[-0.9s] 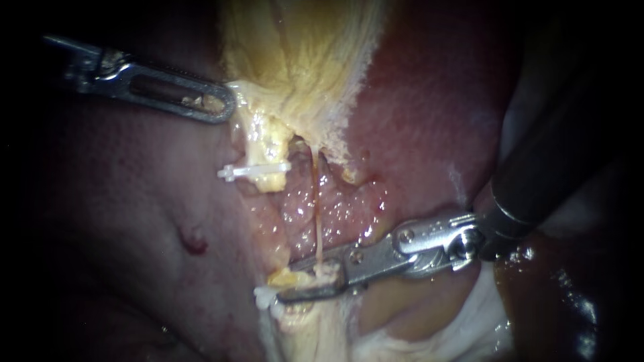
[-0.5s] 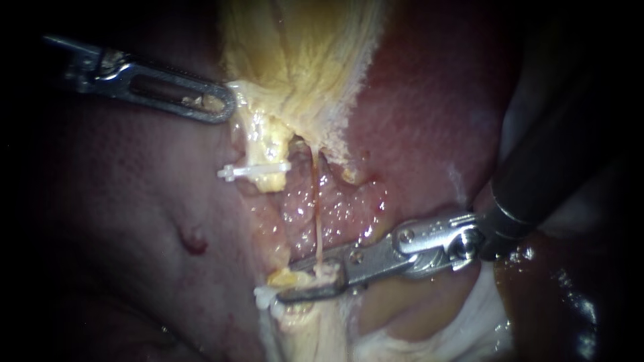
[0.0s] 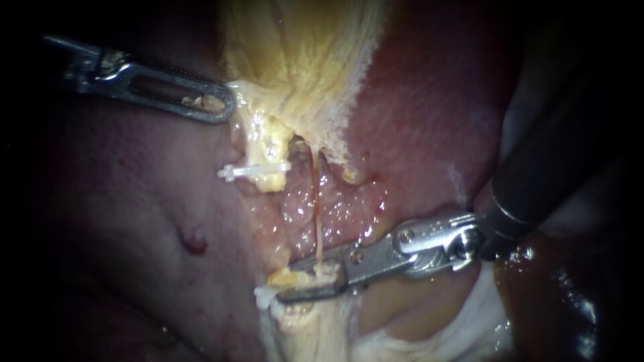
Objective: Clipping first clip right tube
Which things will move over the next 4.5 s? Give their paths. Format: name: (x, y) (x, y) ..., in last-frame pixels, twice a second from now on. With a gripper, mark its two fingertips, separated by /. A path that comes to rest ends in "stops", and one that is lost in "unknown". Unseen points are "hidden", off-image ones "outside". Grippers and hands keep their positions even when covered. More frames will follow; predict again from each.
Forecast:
white surgical clip: (316, 277) (322, 274) (328, 261) (332, 261) (325, 269) (314, 269) (318, 276) (321, 280) (319, 278) (316, 275)
right gripper: (281, 268)/(278, 299) (297, 250)/(284, 309) (296, 240)/(291, 295) (295, 242)/(297, 298) (284, 252)/(291, 309) (273, 254)/(282, 308) (274, 263)/(286, 317) (275, 272)/(288, 318) (275, 276)/(283, 307) (274, 280)/(278, 296)

